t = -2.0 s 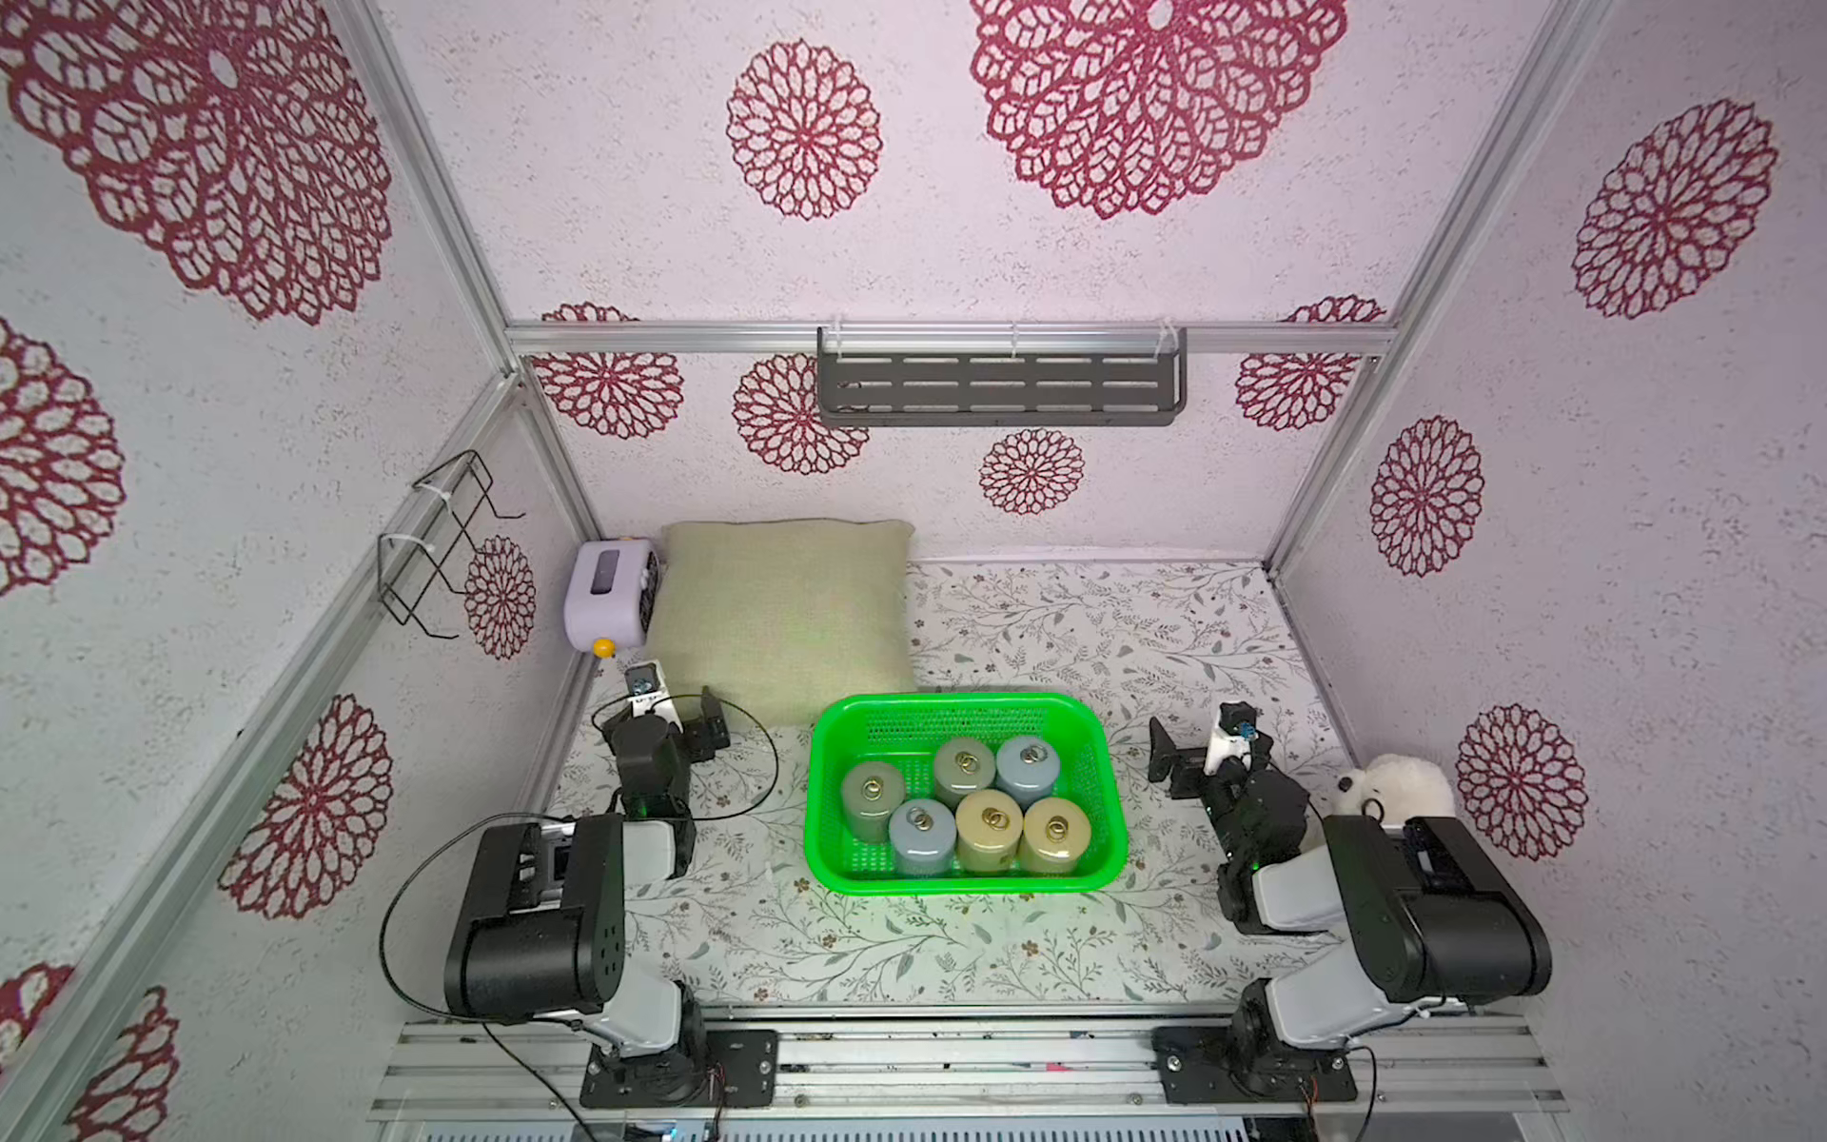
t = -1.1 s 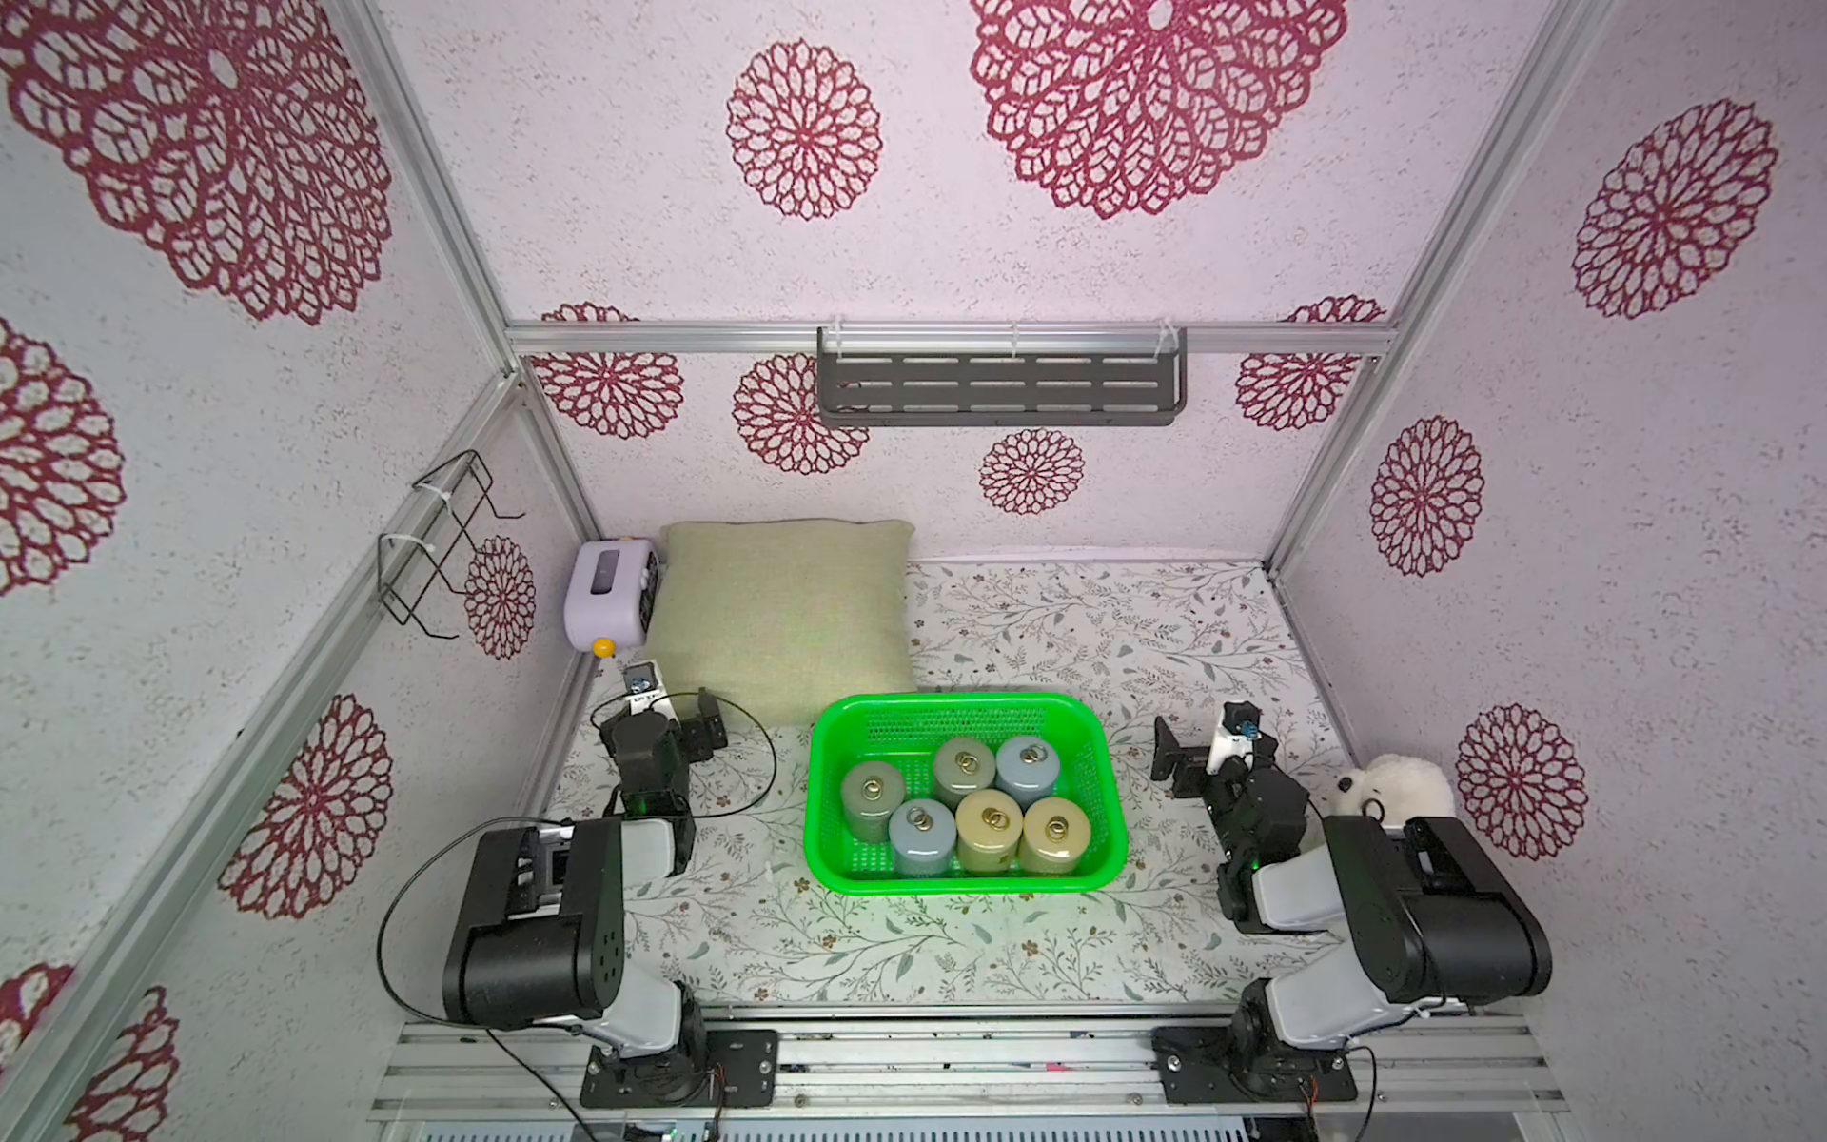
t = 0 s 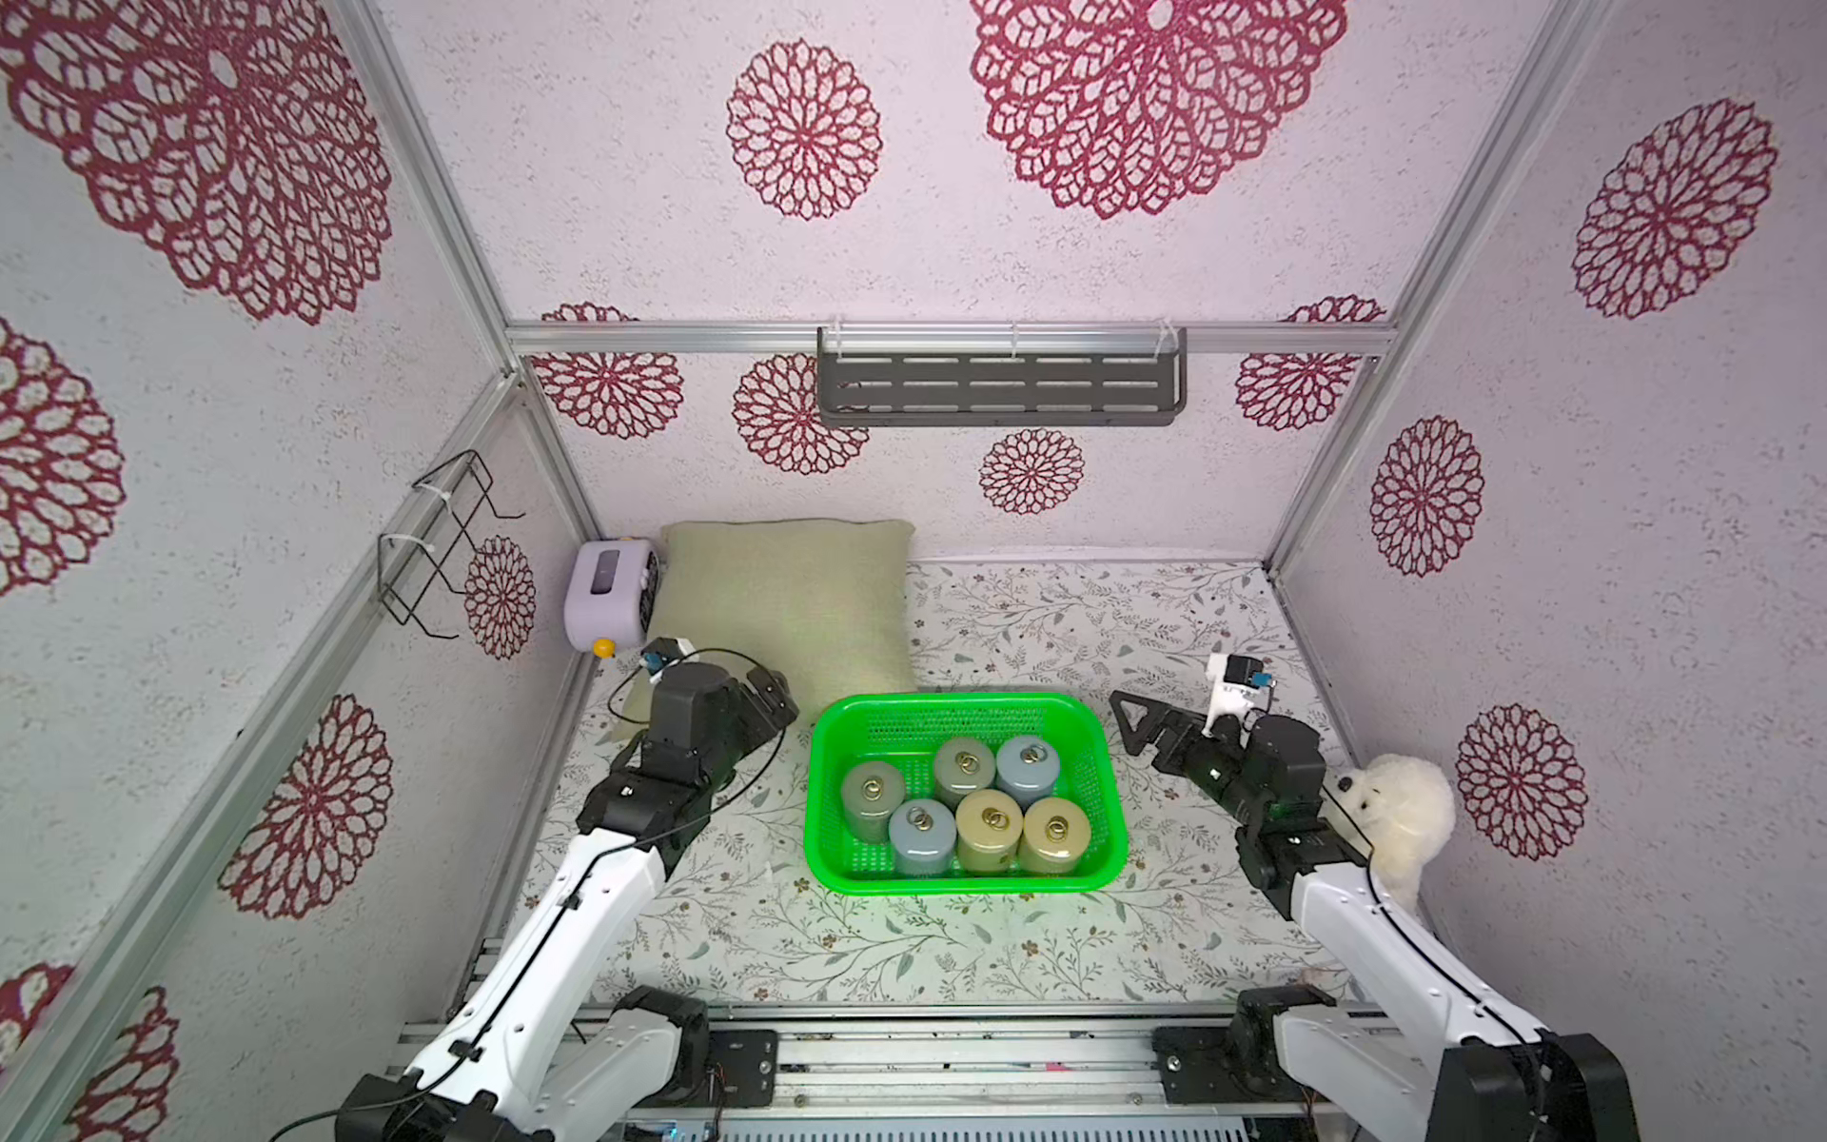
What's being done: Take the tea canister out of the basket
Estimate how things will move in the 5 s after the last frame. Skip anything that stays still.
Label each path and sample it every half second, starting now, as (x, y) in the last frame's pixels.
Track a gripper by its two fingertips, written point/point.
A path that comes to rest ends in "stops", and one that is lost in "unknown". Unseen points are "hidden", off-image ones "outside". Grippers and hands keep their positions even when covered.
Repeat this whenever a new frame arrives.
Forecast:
green tea canister: (873, 799) (873, 799) (873, 799) (873, 799) (873, 799) (873, 799) (872, 799) (867, 793) (838, 747) (773, 771) (754, 785)
robot's left gripper: (720, 719)/(780, 678) (784, 790)/(854, 768) (809, 787)/(886, 783) (830, 793)/(905, 793) (840, 797)/(914, 798) (838, 800)/(910, 799) (841, 804)/(905, 803) (836, 795)/(900, 795) (806, 734)/(876, 730) (721, 760)/(792, 744) (721, 791)/(786, 772)
robot's right gripper: (1113, 696)/(1158, 708) (1046, 757)/(1098, 753) (1044, 753)/(1095, 743) (1046, 752)/(1098, 742) (1045, 758)/(1096, 746) (1045, 758)/(1095, 745) (1045, 758)/(1096, 745) (1041, 765)/(1092, 751) (1015, 787)/(1062, 764) (994, 808)/(1039, 776) (983, 821)/(1028, 787)

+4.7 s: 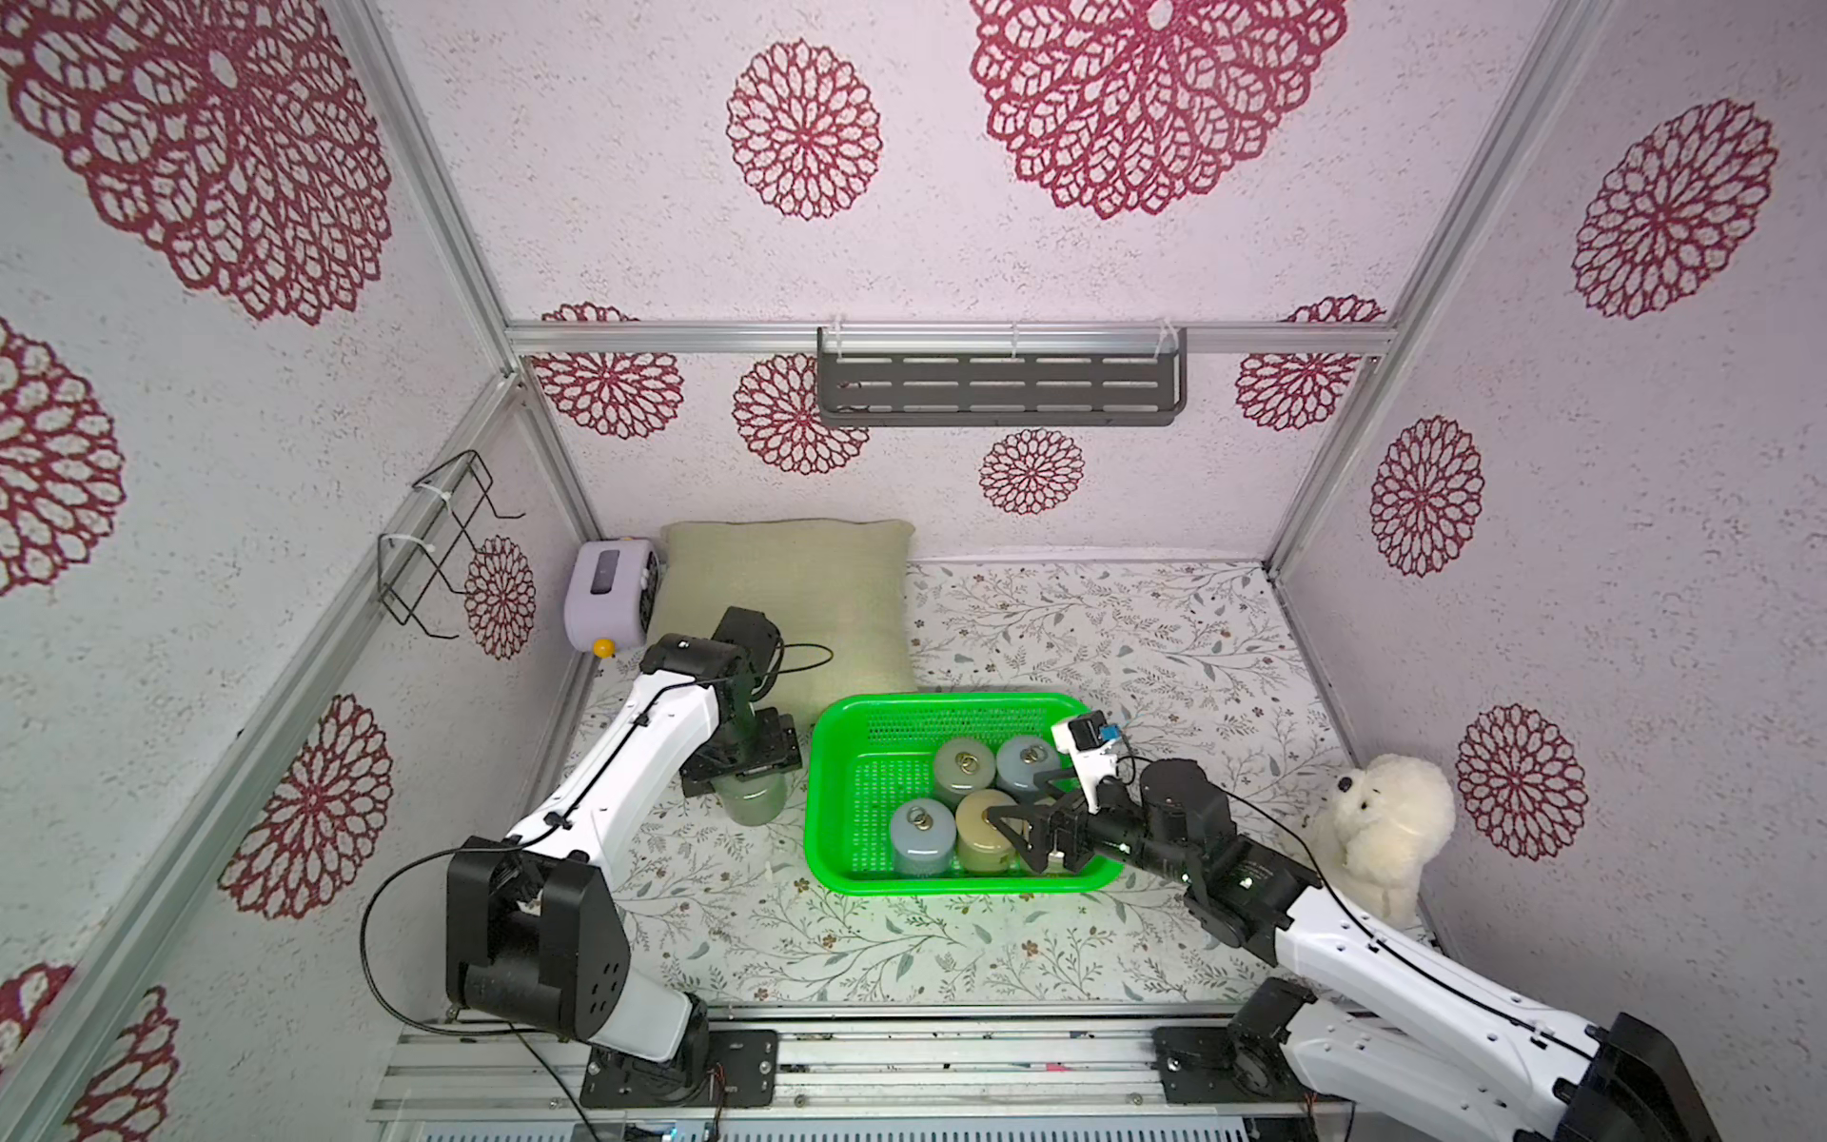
blue tea canister: (1028, 771) (1028, 771) (1028, 771) (1028, 771) (1028, 771) (1028, 771) (1028, 771) (1028, 771) (1030, 767) (1069, 729) (1138, 740)
robot's left gripper: (715, 787)/(784, 769) (723, 793)/(786, 774) (731, 791)/(795, 770) (724, 770)/(793, 744) (745, 747)/(814, 721) (811, 779)/(879, 766) (811, 781)/(882, 771) (819, 775)/(889, 771) (821, 774)/(891, 767) (839, 754)/(907, 749) (841, 759)/(908, 757)
robot's right gripper: (989, 814)/(1033, 781) (981, 822)/(1026, 788) (980, 820)/(1026, 786) (986, 804)/(1039, 775) (994, 750)/(1063, 732) (1005, 766)/(1070, 748) (1000, 778)/(1067, 759) (994, 783)/(1058, 763) (999, 781)/(1053, 764) (1019, 734)/(1077, 721) (1142, 720)/(1207, 727)

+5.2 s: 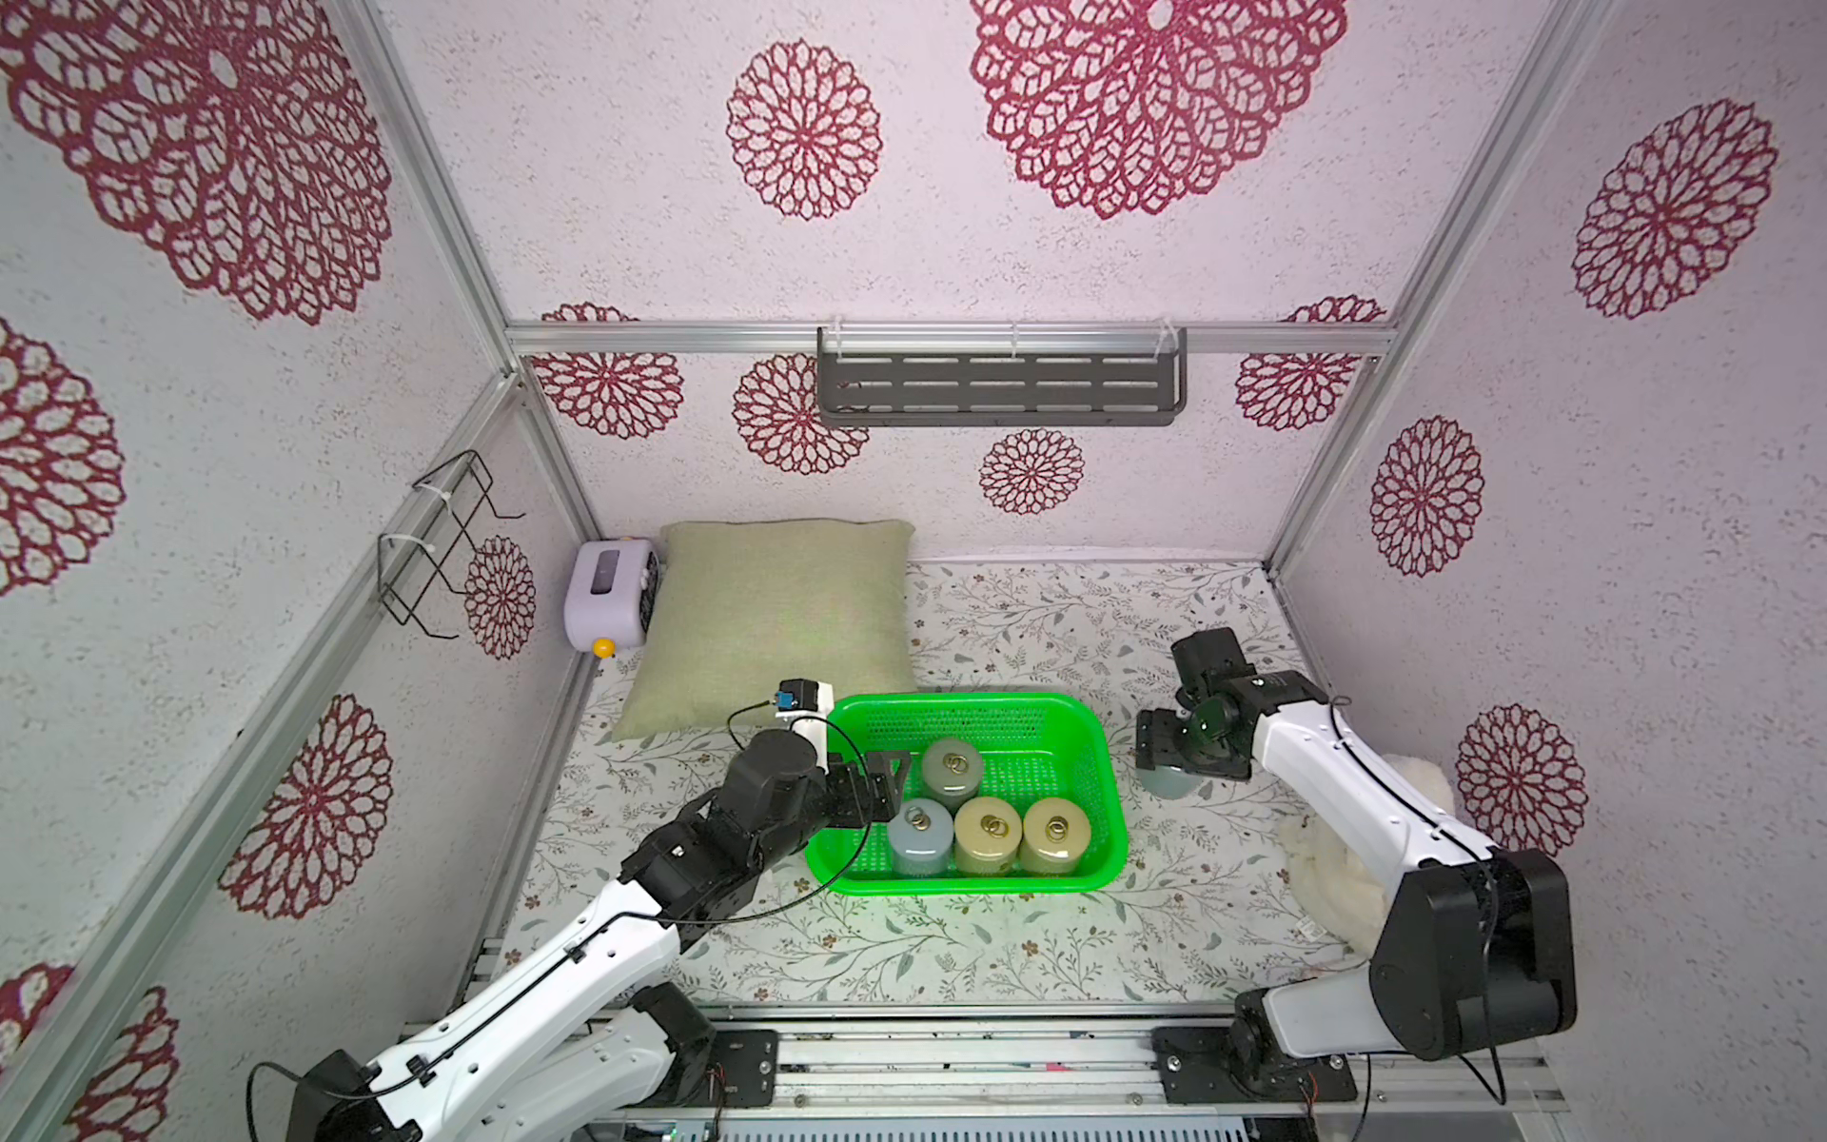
robot's left gripper: (841, 758)/(908, 757) (840, 759)/(908, 757) (841, 760)/(909, 759) (836, 760)/(905, 758) (838, 752)/(911, 749) (866, 753)/(942, 753) (900, 759)/(975, 763) (915, 773)/(987, 779) (915, 787)/(985, 795) (919, 786)/(980, 794) (913, 767)/(976, 775)
robot's right gripper: (1142, 752)/(1206, 760) (1125, 767)/(1185, 779) (1122, 765)/(1185, 778) (1126, 730)/(1198, 747) (1097, 716)/(1161, 725) (1074, 764)/(1123, 761) (1070, 776)/(1115, 767) stops

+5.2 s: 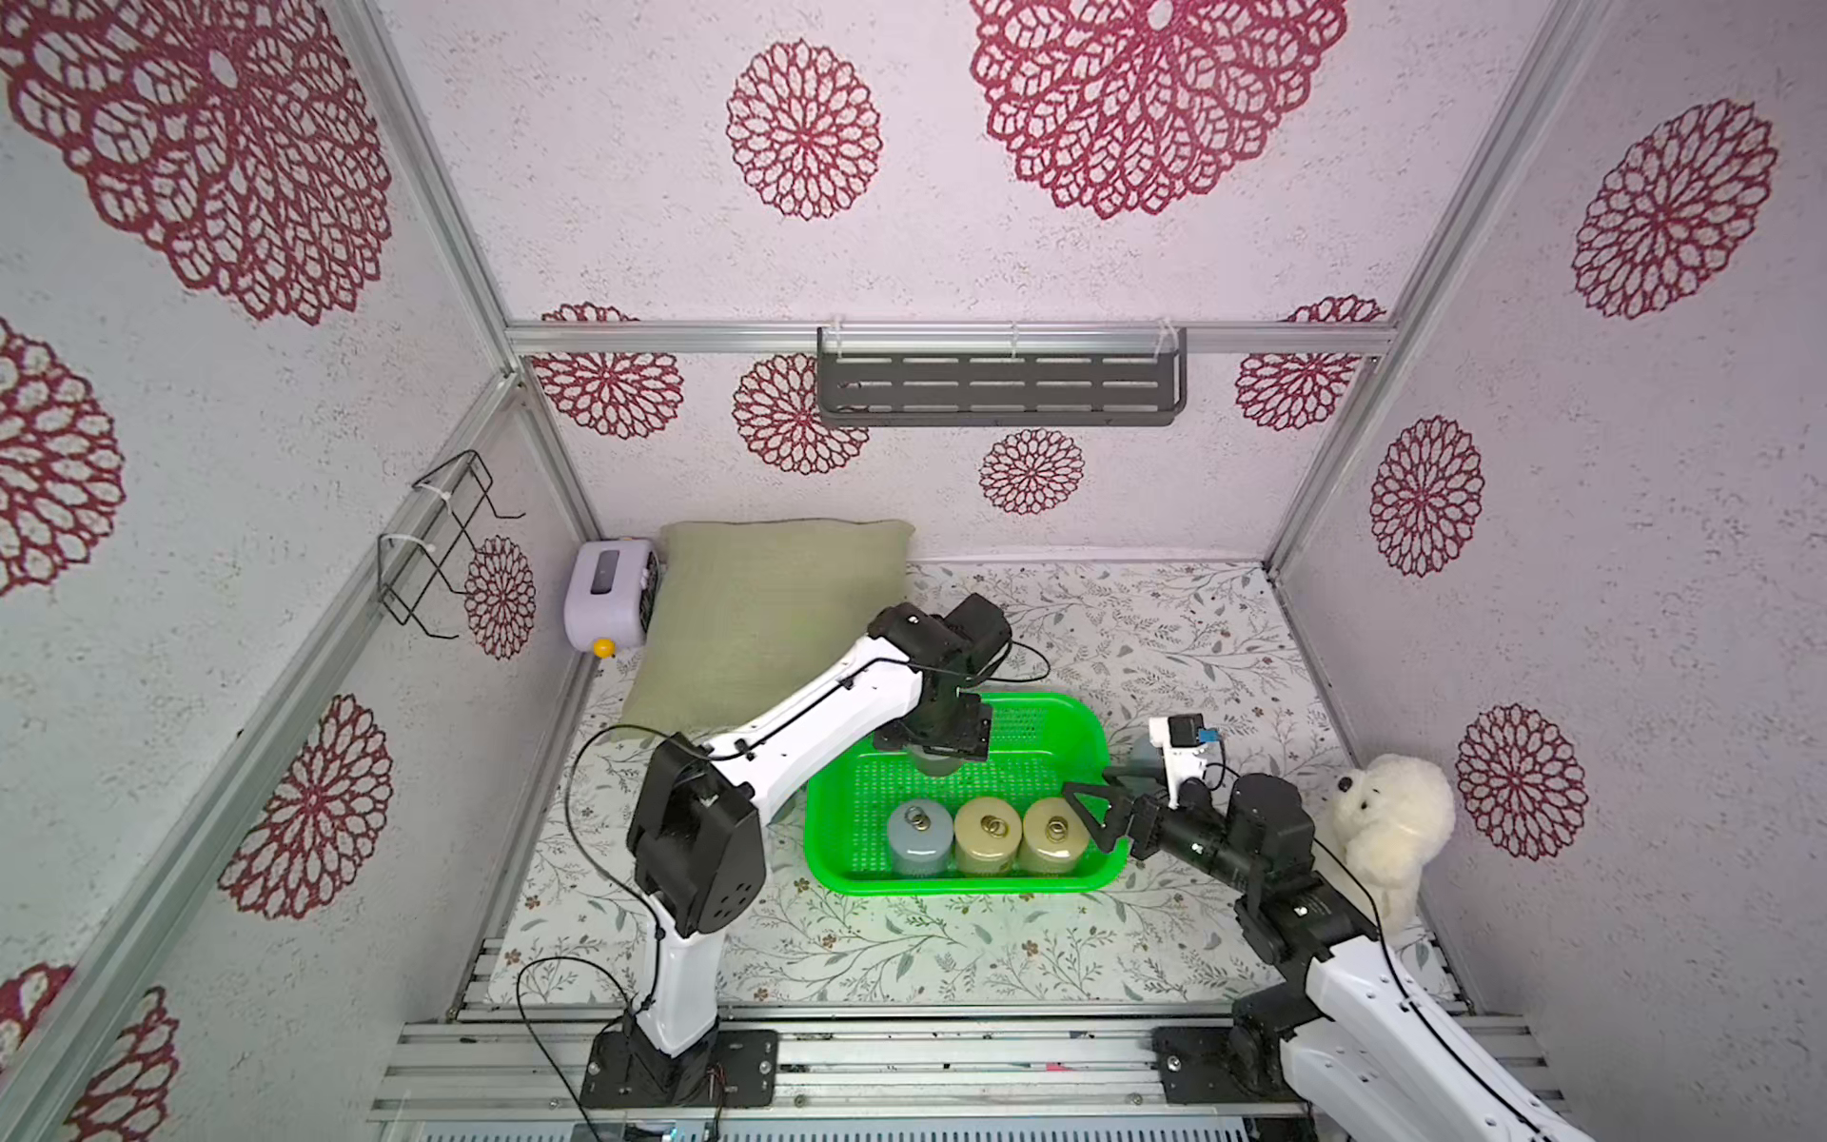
green tea canister: (936, 739) (853, 740) (733, 750) (682, 762) (680, 769) (685, 781) (685, 785) (684, 784) (682, 782) hidden (682, 782)
robot's left gripper: (903, 744)/(970, 752) (821, 759)/(893, 760) (699, 775)/(772, 753) (648, 796)/(715, 762) (649, 800)/(708, 763) (661, 811)/(717, 776) (658, 814)/(722, 775) (652, 791)/(716, 747) (707, 765)/(773, 727) (793, 782)/(854, 761) (840, 801)/(906, 800)
robot's right gripper: (1063, 788)/(1102, 773) (1021, 821)/(1056, 795) (988, 844)/(1026, 811) (974, 852)/(1013, 814) (978, 847)/(1019, 807) (978, 849)/(1021, 809) (981, 847)/(1025, 808) (987, 837)/(1035, 800) (983, 793)/(1044, 766) (1011, 821)/(1080, 797) (1026, 849)/(1093, 824)

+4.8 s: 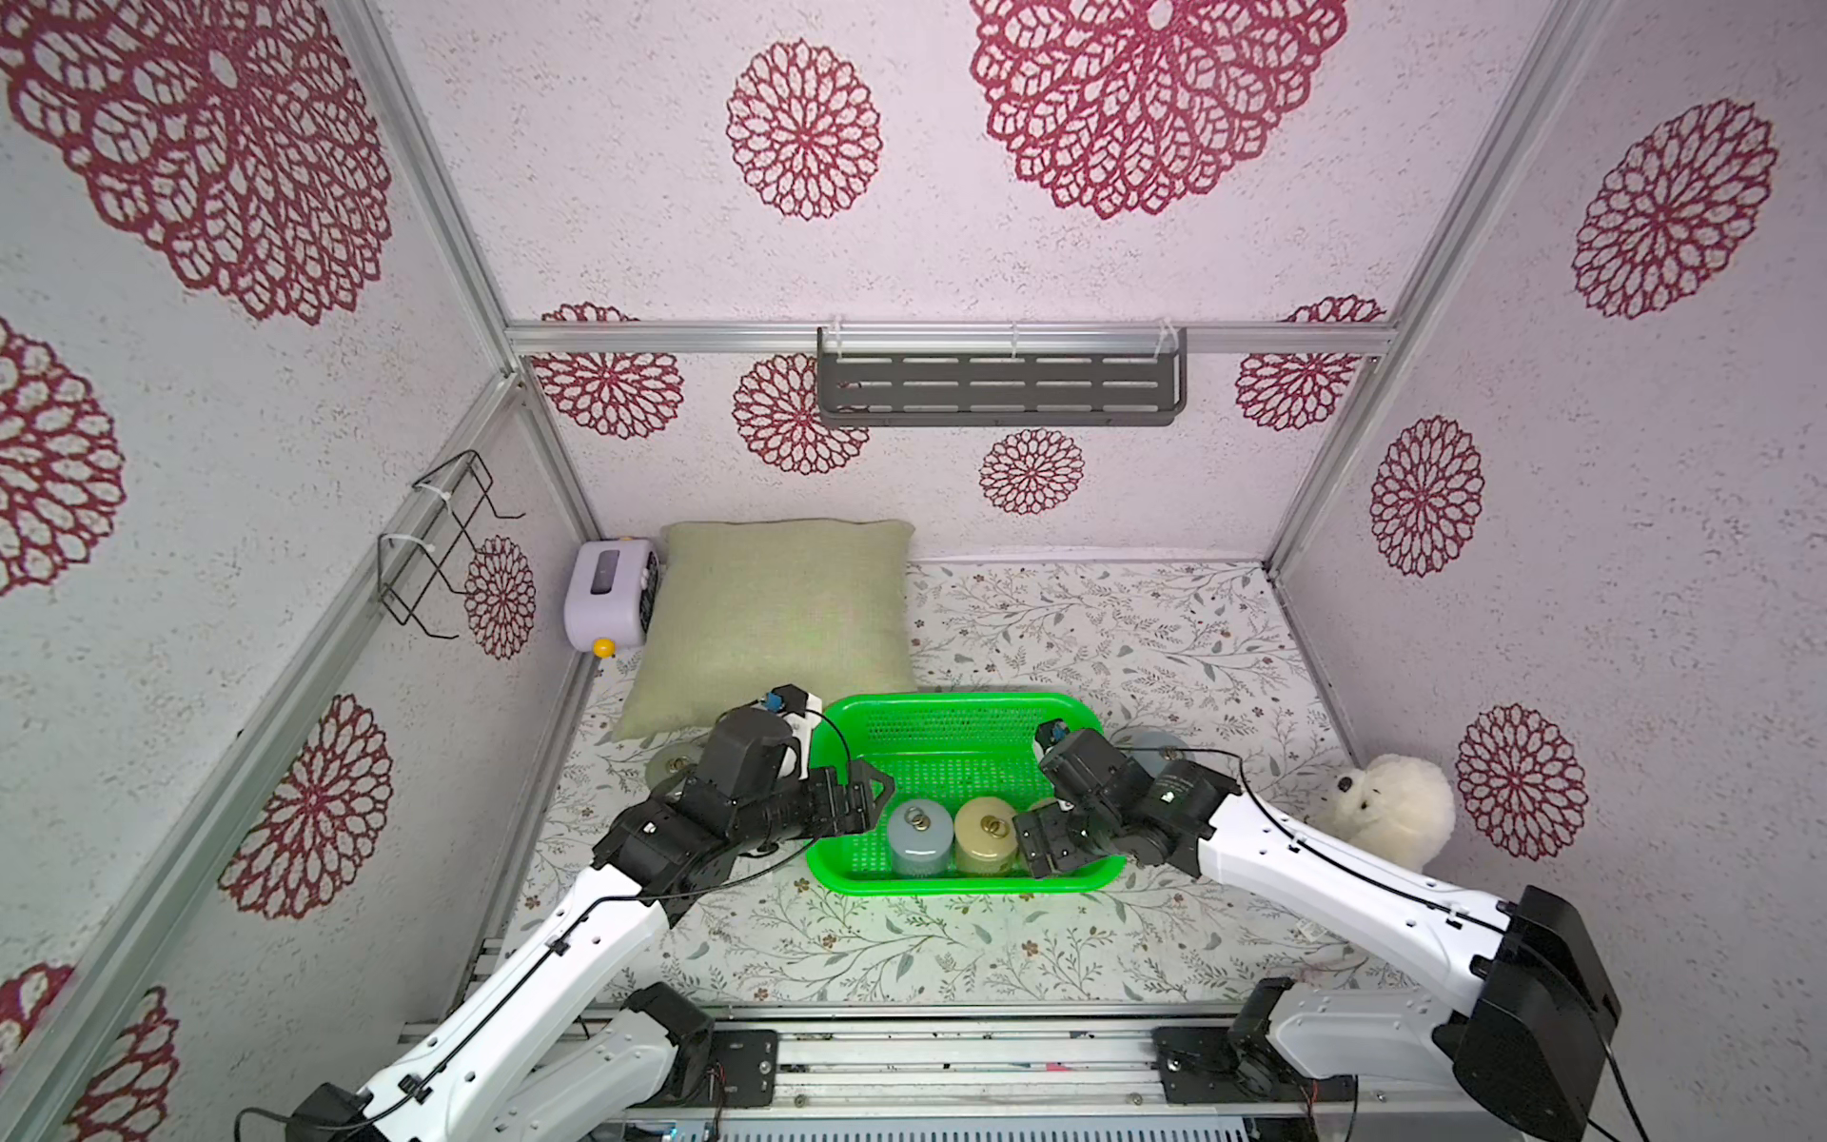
cream tea canister: (1053, 837) (1053, 837) (1049, 837) (1048, 837) (1068, 817) (1131, 787) (1177, 823) (1169, 839) stops
robot's left gripper: (829, 793)/(893, 786) (856, 806)/(925, 812) (856, 803)/(925, 810) (852, 802)/(922, 810) (849, 801)/(919, 809) stops
robot's right gripper: (1021, 843)/(1091, 818) (1030, 857)/(1093, 833) (1015, 848)/(1076, 824) (1018, 845)/(1074, 823) (1037, 818)/(1097, 801) (1107, 773)/(1176, 769) (1150, 823)/(1221, 830) (1138, 831)/(1205, 843) (1134, 837)/(1199, 851) (1133, 820)/(1210, 837) (1128, 772)/(1203, 785)

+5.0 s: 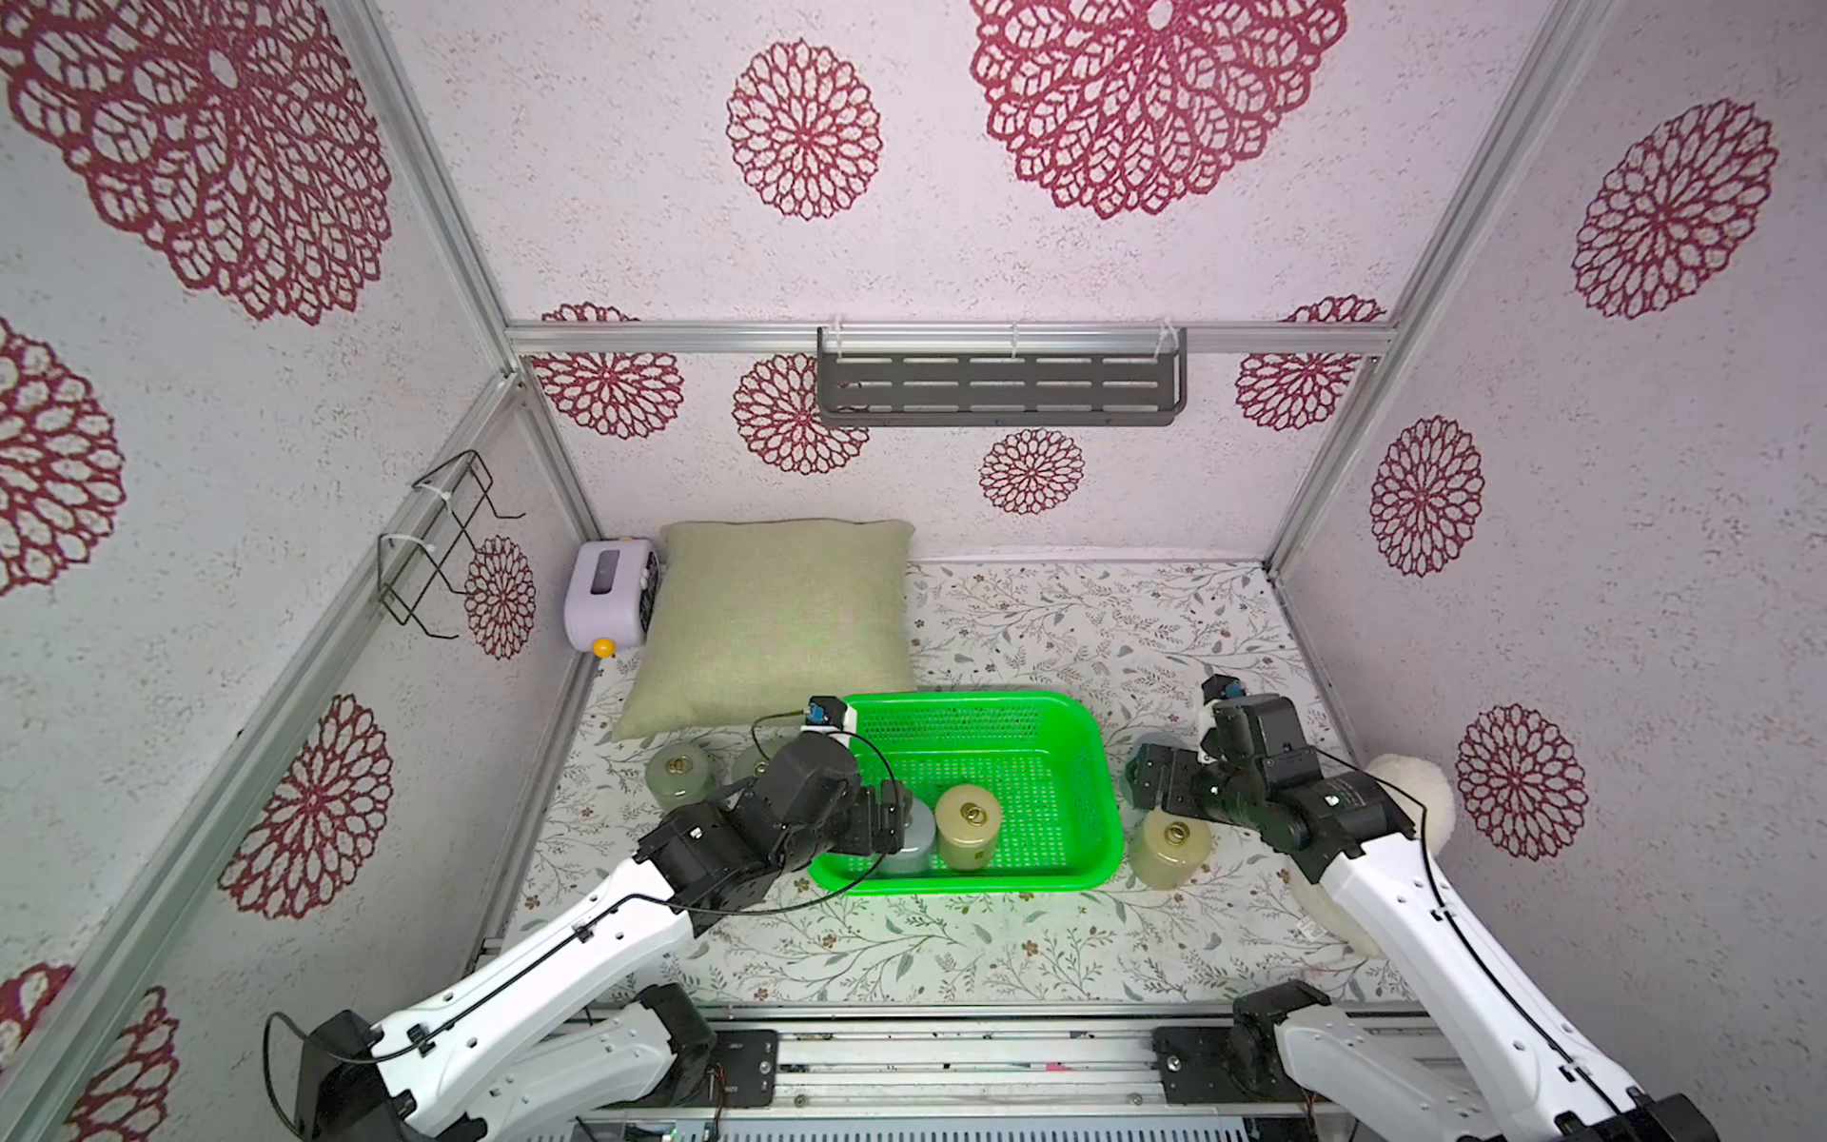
blue tea canister: (902, 837) (902, 837) (902, 837) (902, 837) (902, 837) (901, 835) (872, 828) (803, 814) (737, 819) (751, 828) (762, 854)
robot's left gripper: (835, 793)/(910, 799) (845, 788)/(923, 799) (860, 820)/(934, 840) (867, 832)/(940, 853) (864, 840)/(935, 863) (863, 839)/(930, 861) (863, 825)/(927, 844) (808, 791)/(880, 799) (699, 846)/(776, 832) (720, 858)/(791, 840) (731, 875)/(799, 854)
robot's right gripper: (1128, 772)/(1203, 785) (1057, 786)/(1116, 781) (1040, 793)/(1089, 780) (1038, 803)/(1086, 788) (1035, 805)/(1079, 787) (1031, 810)/(1073, 790) (1026, 810)/(1067, 791) (985, 824)/(1022, 796) (955, 830)/(992, 797) stops

